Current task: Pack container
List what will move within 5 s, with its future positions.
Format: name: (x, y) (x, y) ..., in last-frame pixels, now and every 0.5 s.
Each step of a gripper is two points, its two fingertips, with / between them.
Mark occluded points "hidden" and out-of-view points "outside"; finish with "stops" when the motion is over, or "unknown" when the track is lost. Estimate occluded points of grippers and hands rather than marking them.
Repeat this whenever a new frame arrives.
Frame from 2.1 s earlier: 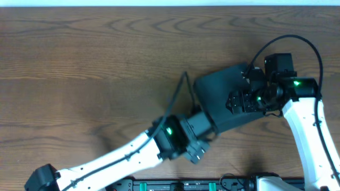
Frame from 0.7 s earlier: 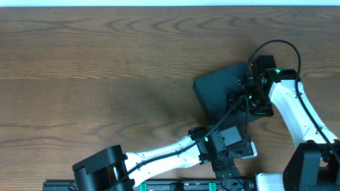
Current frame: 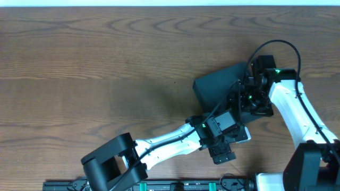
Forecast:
dark green box: (229, 97) (228, 96) (229, 93) (229, 91) stops
robot's left gripper: (222, 133)/(230, 157) (226, 135)/(232, 160) (223, 133)/(229, 157) (214, 121)/(222, 143) (218, 126)/(226, 148) (220, 129)/(228, 153) (194, 110)/(211, 131) (201, 115)/(220, 134) (215, 121)/(232, 141) (222, 131)/(237, 152) (213, 121)/(228, 140)
robot's right gripper: (228, 112)/(253, 113) (227, 110)/(253, 112) (227, 110)/(252, 112) (227, 109)/(252, 111) (227, 109)/(252, 110) (227, 109)/(252, 110) (233, 98)/(258, 101) (232, 83)/(256, 87) (230, 83)/(253, 87) stops

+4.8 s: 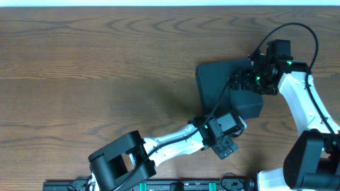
dark green box: (229, 90) (229, 88) (230, 85) (230, 83) stops
robot's left gripper: (216, 128)/(231, 148) (212, 118)/(227, 136) (210, 112)/(226, 129) (207, 108)/(226, 123) (200, 99)/(220, 114) (193, 86)/(215, 97) (187, 84)/(209, 94) (182, 83)/(206, 92) (147, 70)/(172, 72) (139, 71)/(165, 72) (130, 72)/(155, 72)
robot's right gripper: (230, 84)/(253, 87) (230, 84)/(253, 87) (230, 84)/(253, 87) (230, 84)/(253, 87) (230, 83)/(253, 87) (230, 83)/(253, 87) (230, 83)/(253, 87) (242, 77)/(266, 82) (265, 74)/(290, 84) (255, 81)/(277, 91) (237, 78)/(260, 84)

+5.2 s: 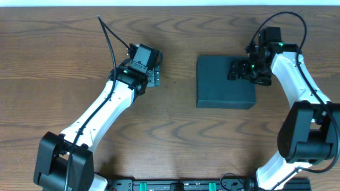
dark green box: (226, 82) (226, 82) (226, 82) (220, 82) (211, 82) (199, 83) (187, 84) (185, 84) (183, 85) (180, 85) (179, 85)
robot's left gripper: (126, 73)/(151, 73) (124, 74)/(149, 73) (124, 74)/(149, 73) (124, 74)/(149, 73) (124, 73)/(149, 73) (115, 74)/(141, 73) (111, 76)/(136, 74) (117, 76)/(140, 74) (126, 69)/(148, 68) (126, 68)/(149, 67) (118, 62)/(142, 61)
robot's right gripper: (229, 77)/(252, 82) (248, 77)/(271, 86) (257, 77)/(280, 86) (256, 81)/(279, 87) (241, 78)/(264, 81) (227, 77)/(250, 78) (212, 79)/(235, 79) (212, 83)/(235, 84) (212, 88)/(235, 89) (206, 90)/(229, 89) (211, 85)/(233, 85)

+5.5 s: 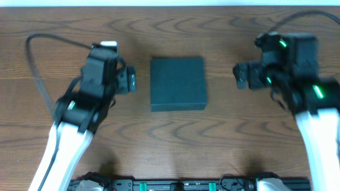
robot's left gripper: (99, 70)/(129, 70) (74, 112)/(110, 116) (66, 138)/(101, 142) (65, 143)/(100, 147) (65, 143)/(99, 147) (64, 143)/(99, 147) (64, 143)/(99, 147) (64, 143)/(99, 147) (66, 141)/(100, 146) (88, 137)/(117, 137) (96, 143)/(122, 144)
robot's right gripper: (234, 69)/(264, 64) (262, 129)/(304, 115) (259, 150)/(298, 136) (257, 156)/(295, 142) (239, 130)/(271, 119) (231, 143)/(257, 135) (232, 145)/(259, 137) stops

